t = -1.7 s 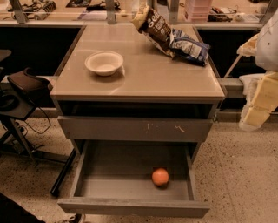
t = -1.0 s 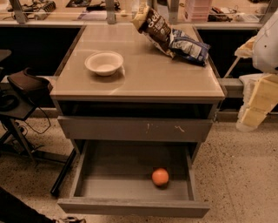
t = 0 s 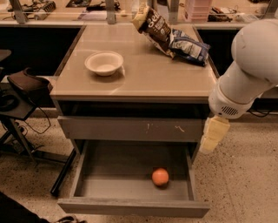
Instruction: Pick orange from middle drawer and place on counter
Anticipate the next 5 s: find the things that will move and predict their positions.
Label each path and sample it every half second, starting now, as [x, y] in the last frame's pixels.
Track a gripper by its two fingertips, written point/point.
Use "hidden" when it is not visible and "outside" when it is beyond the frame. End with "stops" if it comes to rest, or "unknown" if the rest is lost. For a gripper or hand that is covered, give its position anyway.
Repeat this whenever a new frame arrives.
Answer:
robot gripper: [205, 152]/[205, 138] [207, 155]/[207, 141] [195, 167]/[197, 153] [176, 183]/[178, 168] [155, 187]/[158, 173] [148, 181]/[152, 168] [145, 176]/[150, 164] [145, 172]/[150, 162] [149, 172]/[153, 163] [147, 172]/[152, 164] [143, 176]/[148, 168]

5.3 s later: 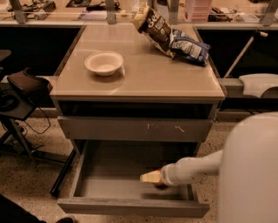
orange: [160, 177] [160, 177] [160, 177] [159, 177] [154, 176] [157, 173] [160, 163] [165, 139] [167, 130] [167, 130] [172, 115]
robot gripper: [141, 179]/[146, 171] [139, 178]/[145, 171] [137, 177]/[143, 171] [139, 178]/[144, 171] [145, 179]/[149, 172] [147, 176]/[151, 169] [150, 167]/[153, 161] [155, 143]/[157, 136] [156, 135]/[158, 127] [156, 135]/[158, 128] [160, 120]/[162, 113]

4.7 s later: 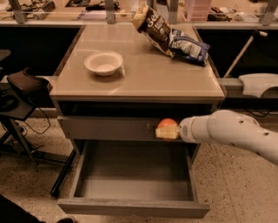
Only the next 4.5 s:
orange: [168, 129] [174, 108] [176, 93] [173, 78] [162, 56] [164, 50] [172, 59] [178, 65] stops
robot gripper: [156, 133]/[159, 127] [161, 113]/[164, 106] [163, 98]/[166, 92] [160, 83]/[163, 77] [149, 61]/[153, 56] [152, 55]/[156, 51] [161, 63]/[164, 57] [168, 69]/[169, 63] stops

